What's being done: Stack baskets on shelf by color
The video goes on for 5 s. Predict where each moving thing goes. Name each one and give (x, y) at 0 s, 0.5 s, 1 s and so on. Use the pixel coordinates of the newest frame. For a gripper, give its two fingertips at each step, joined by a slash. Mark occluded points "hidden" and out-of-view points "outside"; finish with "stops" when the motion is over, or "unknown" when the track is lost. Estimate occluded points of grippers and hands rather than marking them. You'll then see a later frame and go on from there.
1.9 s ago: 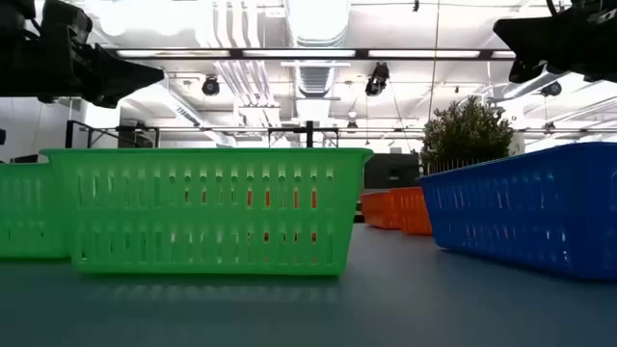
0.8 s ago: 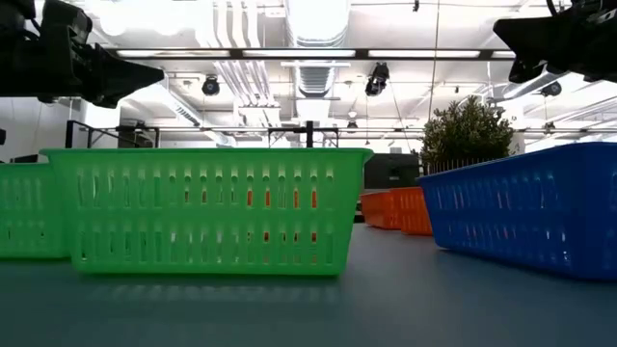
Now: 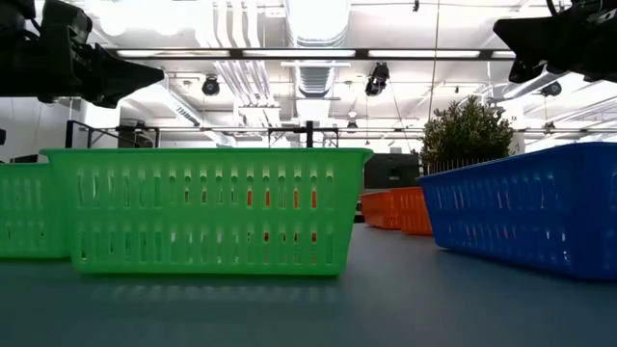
robot's left gripper: (162, 84)/(162, 84) (162, 84)/(162, 84) (162, 84)/(162, 84) (162, 84)/(162, 84) (154, 30)/(154, 30) (171, 3)/(171, 3) (249, 35)/(249, 35) (288, 83)/(288, 83) (289, 138)/(287, 136) (306, 169)/(301, 168) (312, 192)/(310, 190)
robot's right gripper: (486, 46)/(486, 46) (486, 46)/(486, 46) (486, 46)/(486, 46) (486, 46)/(486, 46) (470, 72)/(470, 72) (471, 28)/(471, 28) (441, 22)/(441, 22) (430, 18)/(430, 18) (430, 22)/(430, 22) (429, 30)/(429, 30) (429, 32)/(429, 32)

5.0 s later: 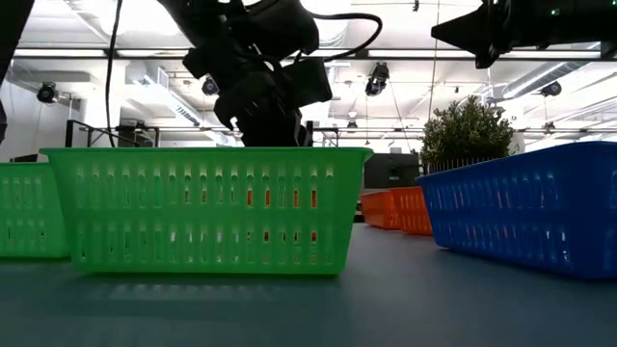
orange plastic basket: (287, 212) (266, 187) (220, 145) (168, 145) hidden hidden hidden hidden hidden hidden hidden
robot's left gripper: (312, 192)/(310, 190) (299, 176)/(298, 176) (224, 108)/(224, 108) (175, 138)/(175, 138) (160, 162)/(160, 162) (157, 173)/(156, 173) (166, 154)/(164, 155) (205, 147)/(207, 147) (171, 182)/(173, 183) (205, 136)/(206, 136) (111, 117)/(107, 115)

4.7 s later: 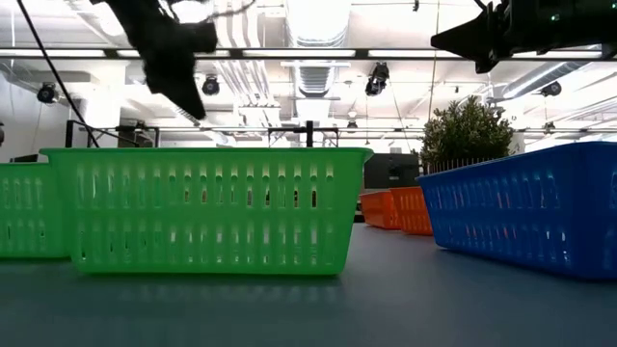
green plastic basket: hidden hidden hidden hidden hidden hidden (107, 150) (192, 123) (210, 167) hidden hidden
robot's left gripper: (199, 115)/(199, 113) (57, 130)/(49, 129) (29, 166)/outside (23, 193)/outside (10, 199)/outside (14, 189)/(14, 189) (91, 108)/(91, 108) (196, 111)/(196, 111) (198, 153)/(198, 153) (200, 168)/(200, 168) (201, 171)/(201, 171)
robot's right gripper: (429, 42)/(429, 42) (429, 40)/(429, 40) (429, 42)/(429, 42) (429, 42)/(429, 42) (430, 46)/(430, 46) (430, 51)/(430, 51) (430, 51)/(430, 51) (431, 54)/(431, 54) (431, 55)/(431, 55) stops

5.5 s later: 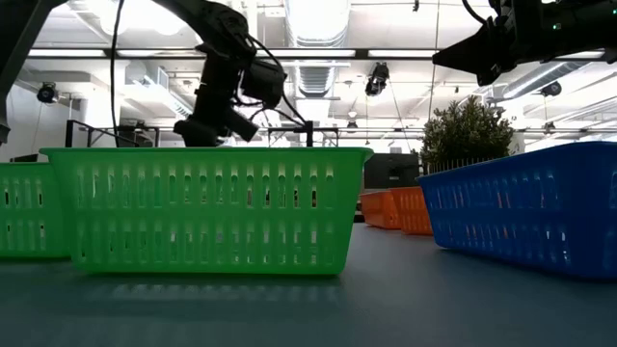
robot's left gripper: (193, 176)/(193, 176) (194, 178)/(192, 179) (193, 157)/(191, 158) (243, 87)/(242, 86) (252, 22)/(252, 21) (239, 12)/(239, 11) (238, 19)/(238, 19) (238, 15)/(238, 15) (238, 16)/(238, 16) outside outside
robot's right gripper: (431, 59)/(431, 59) (431, 59)/(431, 59) (431, 59)/(431, 59) (431, 58)/(431, 58) (430, 34)/(430, 35) (399, 28)/(399, 28) (391, 67)/(391, 67) (444, 38)/(444, 38) outside outside outside

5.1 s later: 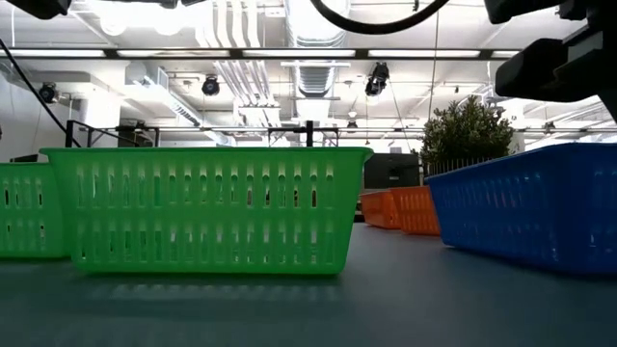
blue plastic basket: (552, 206) (530, 145) (391, 49) (295, 41) (254, 45) (259, 87) (264, 128) (271, 141) (275, 145) (276, 146) (276, 150)
robot's right gripper: outside outside (397, 8)/(397, 8) (293, 16)/(293, 16) (253, 37)/(253, 37) (239, 107)/(239, 107) (261, 129)/(261, 129) (271, 138)/(271, 138) (280, 142)/(280, 142) (280, 142)/(280, 142) (272, 143)/(272, 143)

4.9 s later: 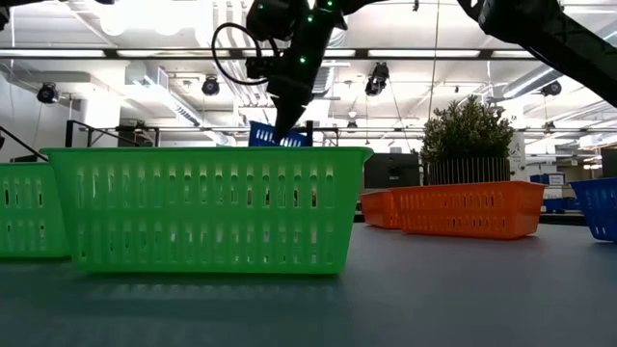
blue plastic basket: (278, 147) (269, 162) (264, 175) (263, 186) (262, 193) stops
robot's left gripper: outside outside outside outside outside (267, 1)/outside (256, 106)/(256, 107) (261, 165)/(261, 165) (278, 176)/(278, 176) (280, 168)/(280, 168) (278, 173)/(278, 173)
robot's right gripper: (278, 144)/(278, 144) (262, 155)/(262, 155) (264, 162)/(264, 161) (260, 156)/(262, 154) (292, 71)/(292, 72) (351, 41)/(351, 41) (394, 42)/(394, 42) (404, 47)/(404, 47) stops

